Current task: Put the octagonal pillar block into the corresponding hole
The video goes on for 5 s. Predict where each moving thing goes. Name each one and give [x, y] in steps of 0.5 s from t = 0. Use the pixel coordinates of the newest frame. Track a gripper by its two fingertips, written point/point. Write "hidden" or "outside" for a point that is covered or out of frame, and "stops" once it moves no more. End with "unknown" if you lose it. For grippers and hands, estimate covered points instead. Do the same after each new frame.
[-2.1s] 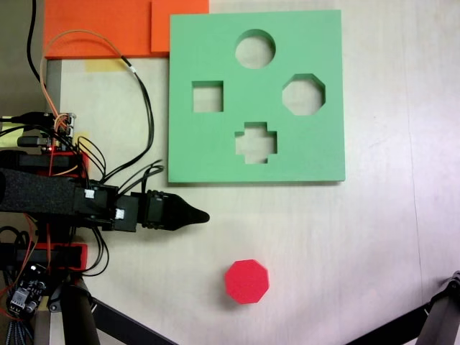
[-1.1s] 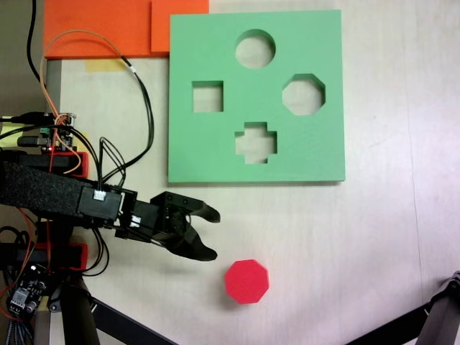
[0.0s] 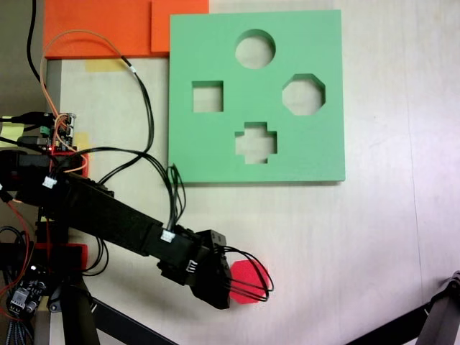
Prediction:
red octagonal pillar block: [247, 280] [247, 280] [248, 282] [257, 286] [257, 285] [265, 275] [272, 268] [272, 268] [271, 269] [267, 271] [253, 271]
gripper: [229, 304]/[222, 261] [240, 308]/[236, 265] [247, 311]/[246, 269] [259, 312]/[255, 270] [253, 309]/[251, 268] [247, 302]/[246, 265] [242, 301]/[240, 266] [292, 296]/[265, 257] [294, 285]/[256, 259] [293, 283]/[256, 261] [268, 297]/[255, 258]

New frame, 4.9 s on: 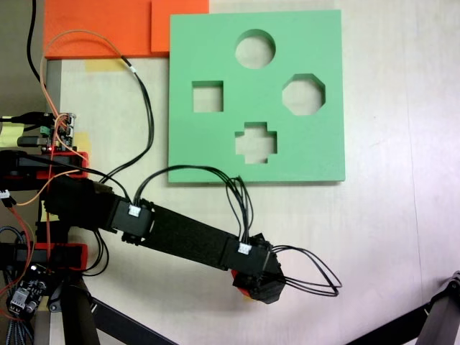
red octagonal pillar block: [254, 275] [249, 254] [274, 168] [294, 110] [298, 97] [302, 90] stops
gripper: [274, 297]/[254, 260] [256, 282]/[253, 240] [274, 193]/[274, 151] [298, 137]/[295, 96] [300, 126]/[299, 85] [302, 117]/[303, 77] [299, 117]/[304, 78] [306, 119]/[305, 79] [306, 120]/[303, 80] [301, 120]/[301, 80] [302, 118]/[301, 78]

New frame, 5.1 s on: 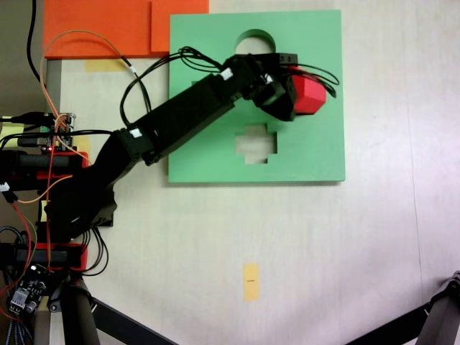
gripper: [299, 119]/[298, 78] [299, 117]/[299, 77] [299, 116]/[298, 76] [300, 114]/[300, 75] [301, 114]/[300, 75] [304, 118]/[303, 79] [324, 115]/[317, 77] [311, 108]/[304, 69] [310, 107]/[303, 68] [306, 111]/[299, 73] [306, 114]/[299, 77]

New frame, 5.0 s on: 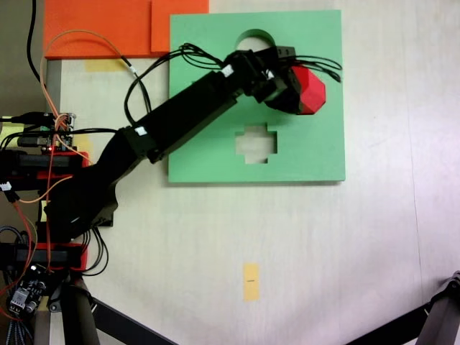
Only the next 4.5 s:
gripper: [306, 114]/[299, 77] [307, 125]/[300, 82] [294, 107]/[265, 93] [233, 160]/[207, 166] [225, 207]/[201, 206] [209, 212]/[191, 211] stops

